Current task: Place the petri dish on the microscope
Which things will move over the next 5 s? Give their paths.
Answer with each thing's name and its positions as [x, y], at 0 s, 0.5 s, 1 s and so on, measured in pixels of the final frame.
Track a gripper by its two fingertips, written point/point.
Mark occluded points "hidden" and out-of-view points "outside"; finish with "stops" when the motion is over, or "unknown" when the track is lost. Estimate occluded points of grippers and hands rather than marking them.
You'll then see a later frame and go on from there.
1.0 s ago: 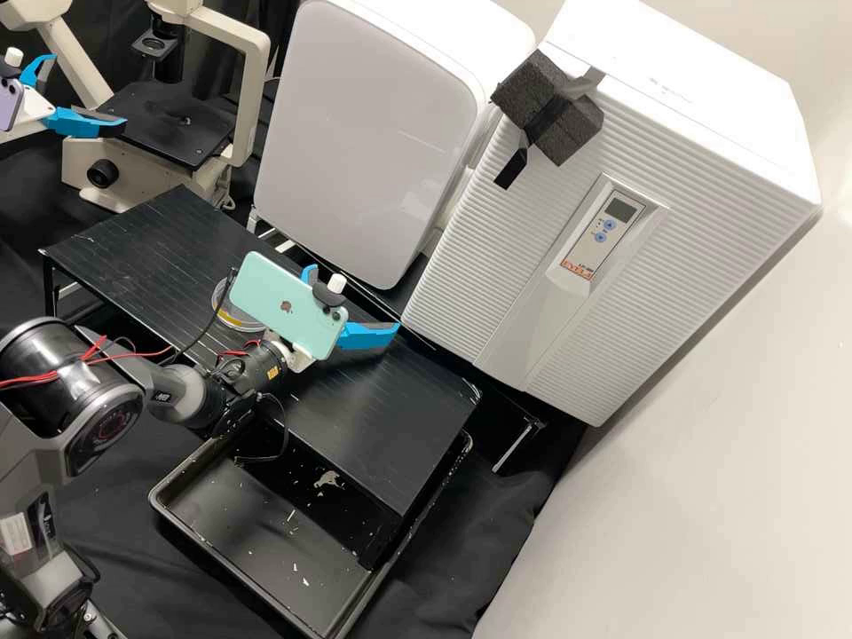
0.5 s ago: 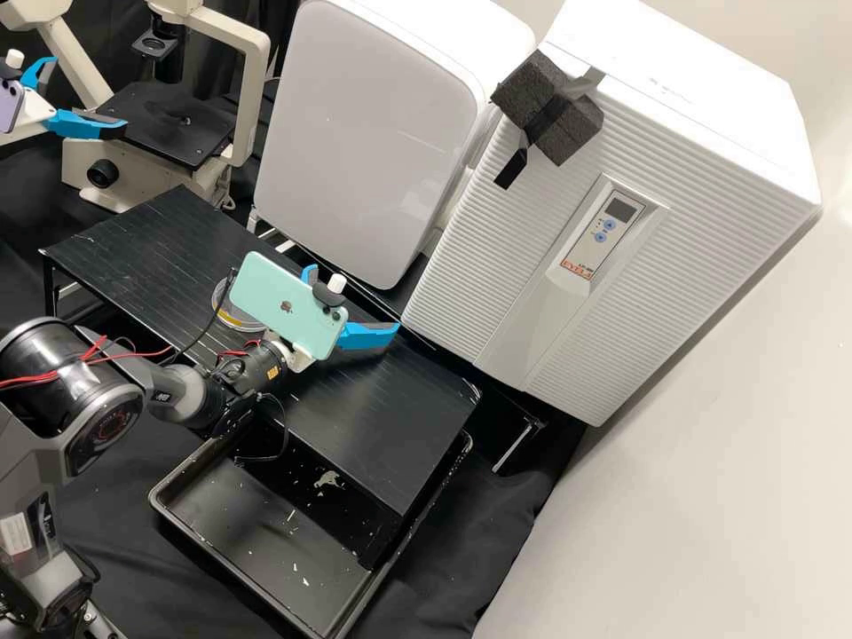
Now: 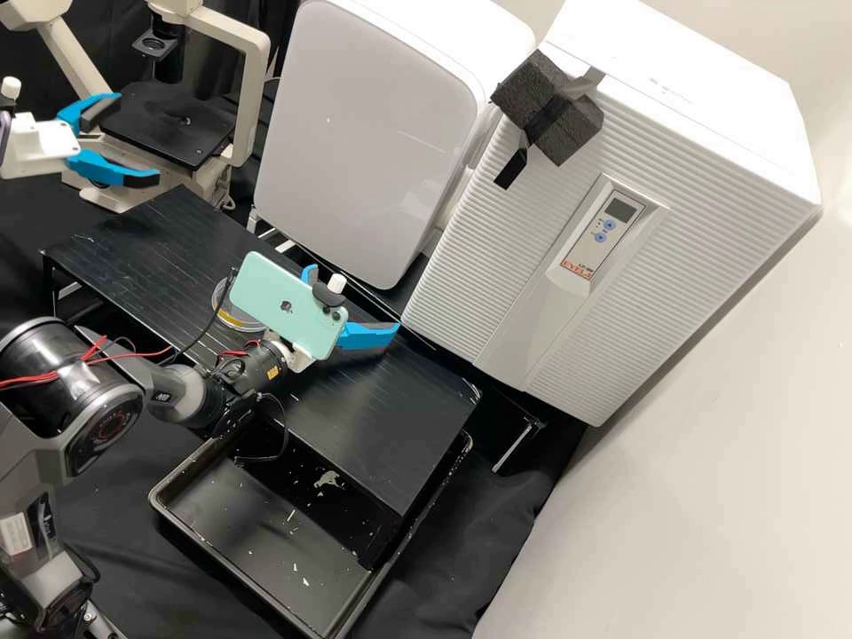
left gripper: [160, 177]/[121, 96] [190, 240]/[190, 148] [196, 245]/[192, 150] [197, 285]/[205, 198] [201, 325]/[226, 238] [224, 329]/[248, 252] [236, 339]/[261, 262] [242, 341]/[266, 264] [241, 342]/[265, 265] [243, 339]/[261, 270] [248, 334]/[258, 277]

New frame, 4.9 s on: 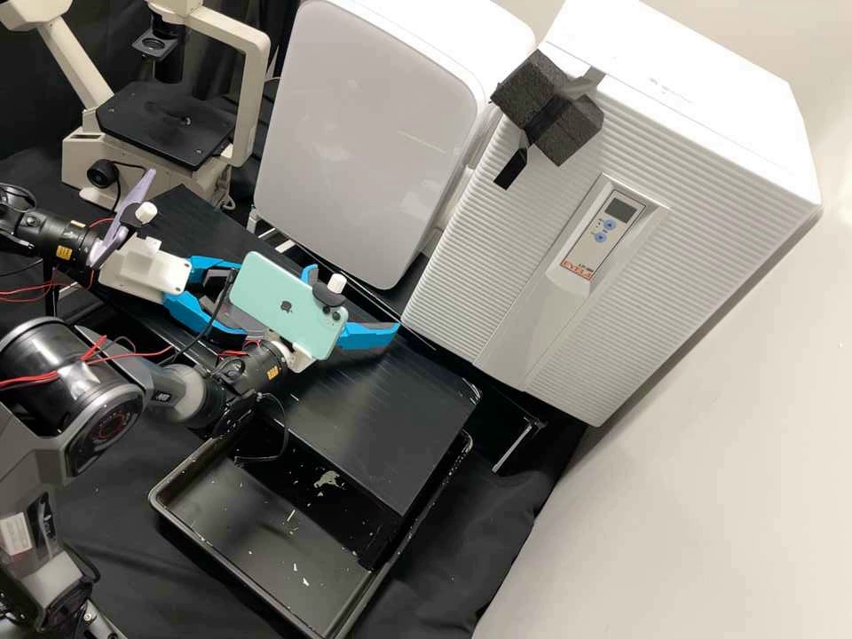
clear petri dish: [249, 305] [249, 305] [227, 273] [202, 234] [172, 183] [141, 132] [151, 115] [159, 105] [163, 105] stops
left gripper: [248, 334]/[258, 277] [249, 333]/[258, 277] [232, 298]/[236, 246] [212, 255]/[207, 207] [187, 202]/[169, 157] [162, 148]/[130, 107] [174, 131]/[140, 91] [183, 120]/[147, 82] [187, 120]/[149, 83] [189, 126]/[147, 84] [191, 132]/[146, 86]

